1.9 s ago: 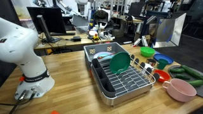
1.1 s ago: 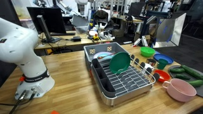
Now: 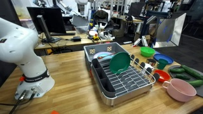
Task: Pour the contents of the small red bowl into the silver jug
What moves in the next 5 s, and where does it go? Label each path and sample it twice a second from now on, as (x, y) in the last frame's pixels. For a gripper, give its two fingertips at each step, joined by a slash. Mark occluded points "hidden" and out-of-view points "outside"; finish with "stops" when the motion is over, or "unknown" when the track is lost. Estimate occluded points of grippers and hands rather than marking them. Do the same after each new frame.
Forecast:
gripper: outside (201, 44)/(193, 43) (197, 46)/(189, 45) (194, 48)/(185, 46) (181, 55)/(174, 55) (173, 62)/(167, 63) (172, 62)/(166, 62) (170, 63)/(165, 64) (167, 69)/(162, 71) (166, 72)/(162, 74) (165, 74)/(163, 75)

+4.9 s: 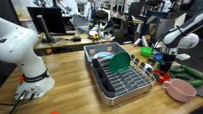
small red bowl: (161, 76) (162, 76) (163, 75) (166, 68) (170, 62) (173, 56) (175, 52) (175, 52) (173, 52) (170, 53) (167, 54)
gripper: (165, 74)/(162, 75) (164, 74)/(164, 74) (166, 74)/(166, 74) (168, 70)/(167, 70) (171, 63)/(171, 63) (181, 56)/(180, 55) (182, 53)/(181, 53) (182, 53)/(181, 53) (182, 53)/(181, 53) (175, 52)/(174, 52) (173, 54)/(172, 54)

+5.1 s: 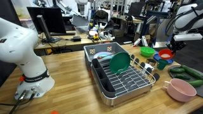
small red bowl: (166, 54) (166, 54) (164, 53) (162, 54) (158, 54) stops
gripper: (174, 54)/(173, 54) (173, 54)/(173, 54) (171, 51)/(170, 52) (168, 52)/(167, 52) (165, 52)/(164, 52) (165, 52)/(164, 52) (164, 51)/(163, 52) stops

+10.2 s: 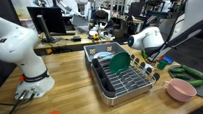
gripper: (162, 49)/(162, 50) (161, 49)/(160, 49) (159, 49)/(158, 49) stops

